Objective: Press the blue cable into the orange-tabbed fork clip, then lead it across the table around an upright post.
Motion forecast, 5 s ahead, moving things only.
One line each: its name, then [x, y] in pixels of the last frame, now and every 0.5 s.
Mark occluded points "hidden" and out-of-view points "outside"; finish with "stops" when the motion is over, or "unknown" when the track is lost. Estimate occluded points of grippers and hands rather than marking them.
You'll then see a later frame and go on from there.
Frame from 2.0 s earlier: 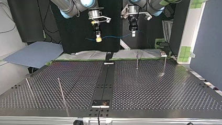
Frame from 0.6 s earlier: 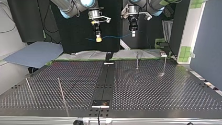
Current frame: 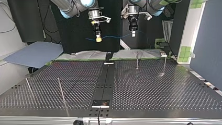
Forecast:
robot's right gripper: [99, 40] [99, 40] [99, 40] [99, 40] [99, 40] [99, 40] [99, 40] [99, 40] [99, 40] [100, 38] [100, 35]

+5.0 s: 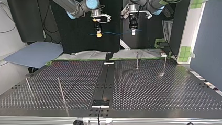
blue cable: [123, 34] [122, 38] [124, 41] [125, 39] [127, 41] [128, 44] [129, 47] [128, 49] stops
robot's left gripper: [134, 35] [135, 34] [135, 36] [139, 38] [142, 41] [146, 45] [147, 47] [146, 49] [147, 54] [148, 55] [147, 56]
robot's right gripper: [100, 35] [98, 39] [103, 40] [105, 40] [107, 43] [109, 46] [109, 48] [107, 50] stops

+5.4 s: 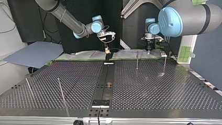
blue cable: [129, 50] [130, 55] [129, 55] [127, 56] [126, 57] [125, 58] [123, 58] stops
robot's left gripper: [149, 54] [148, 53] [148, 56] [147, 58] [146, 61] [147, 64] [148, 65] [147, 62] [147, 58] [145, 51] [145, 50]
robot's right gripper: [108, 51] [111, 52] [109, 53] [107, 52] [106, 56] [103, 61] stops

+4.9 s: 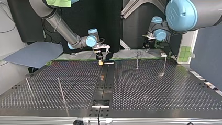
robot's left gripper: [146, 50] [143, 51] [144, 49] [147, 48] [144, 49] [141, 48] [139, 48] [140, 48] [140, 48] [140, 48] [137, 47]

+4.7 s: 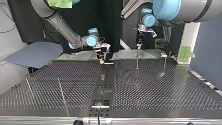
robot's left gripper: [139, 47] [134, 48] [128, 52] [128, 53] [129, 56] [128, 57] [126, 53] [127, 53] [127, 55] [127, 58] [128, 61]

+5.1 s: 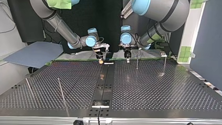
blue cable: [123, 59] [123, 60] [122, 60] [121, 61] [120, 63] [119, 68] [117, 72] [114, 75] [111, 79] [107, 84] [104, 88]
robot's left gripper: [128, 61] [127, 62] [129, 62] [128, 61] [127, 65] [126, 69] [125, 74] [122, 77] [121, 83] [117, 86] [113, 92]
robot's right gripper: [102, 61] [102, 61] [102, 61] [100, 62] [99, 65] [99, 71] [96, 75] [93, 80] [90, 83] [87, 87] [82, 91]

